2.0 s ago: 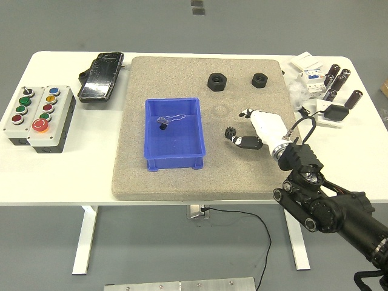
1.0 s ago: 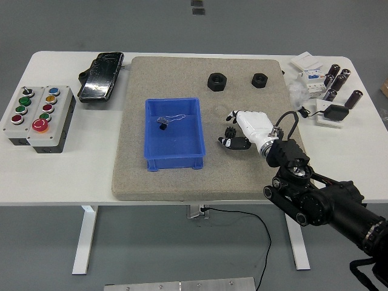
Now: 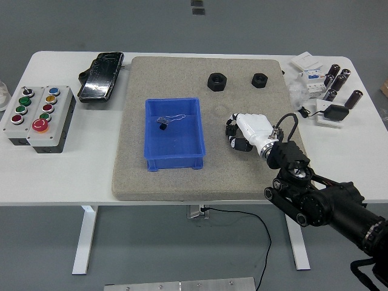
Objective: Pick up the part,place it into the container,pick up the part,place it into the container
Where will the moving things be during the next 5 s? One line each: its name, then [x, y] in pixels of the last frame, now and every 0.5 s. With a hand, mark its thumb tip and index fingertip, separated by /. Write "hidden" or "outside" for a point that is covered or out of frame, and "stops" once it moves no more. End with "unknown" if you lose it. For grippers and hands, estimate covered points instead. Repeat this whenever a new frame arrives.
small black gear: [231, 130] [224, 121] [191, 107] [170, 124] [170, 137] [181, 139] stops
white and black robot hand: [230, 136]/[227, 124] [223, 128]/[220, 114] [193, 116]/[186, 98] [173, 134]/[166, 115] [175, 144]/[167, 126] [169, 132]/[169, 102] [254, 115]/[264, 93] [264, 130]/[276, 112] [259, 139]/[272, 121] [258, 141]/[268, 125] [263, 138]/[268, 126]

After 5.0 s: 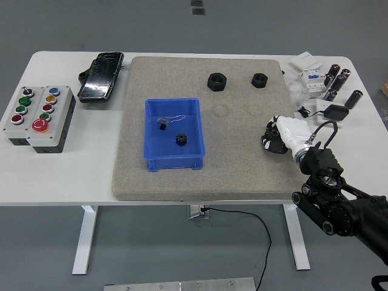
large black gear: [273, 134] [269, 126] [220, 107] [173, 116] [173, 135] [179, 149] [181, 150] [177, 149] stops
white and black robot hand: [263, 138]/[268, 126] [260, 131]/[262, 117] [214, 115]/[213, 97] [169, 126]/[165, 104] [168, 132]/[162, 114] [179, 110]/[178, 97] [223, 96]/[227, 83] [249, 101]/[254, 92] [261, 101]/[268, 94] [267, 89]/[273, 87] [271, 86]/[277, 84]

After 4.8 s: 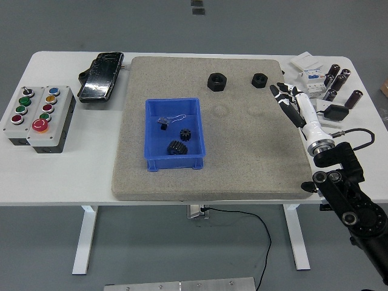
white and black robot hand: [272, 86]/[277, 84] [270, 86]/[277, 83] [272, 84]/[281, 80] [277, 82]/[285, 78] [281, 80]/[287, 77] [283, 78]/[289, 77] [283, 80]/[289, 78] [284, 81]/[290, 79] stops

